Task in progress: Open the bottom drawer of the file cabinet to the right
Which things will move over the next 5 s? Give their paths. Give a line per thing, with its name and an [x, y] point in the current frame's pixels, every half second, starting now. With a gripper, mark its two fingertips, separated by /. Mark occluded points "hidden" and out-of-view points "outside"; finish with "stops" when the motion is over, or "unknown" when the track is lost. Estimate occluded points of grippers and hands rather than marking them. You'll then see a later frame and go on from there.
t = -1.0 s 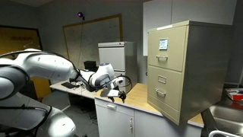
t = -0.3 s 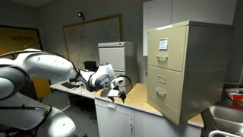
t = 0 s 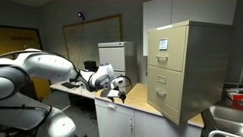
gripper: [124, 102]/[114, 102] [126, 100]/[116, 99] [131, 93]/[123, 91] [138, 87]/[130, 84] [146, 88]/[139, 82] [150, 92]/[144, 84] [155, 98]/[150, 89] [160, 98]/[156, 88] [160, 98]/[156, 89] [164, 99]/[162, 90] [164, 95]/[163, 92]

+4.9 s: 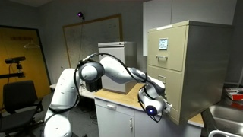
beige file cabinet drawer: [164, 89] [164, 89] [164, 89] [163, 89] [161, 90] [159, 91] [157, 92] [154, 93] [151, 95] [150, 96] [149, 96]
gripper: [164, 96]/[163, 92] [162, 92]/[162, 91] [158, 90]/[157, 90] [157, 91]/[157, 90] [154, 92]/[154, 92] [149, 93]/[149, 93] [144, 95]/[144, 95] [138, 97]/[138, 97] [133, 99]/[133, 99] [131, 102]/[130, 99] [133, 106]/[129, 98]

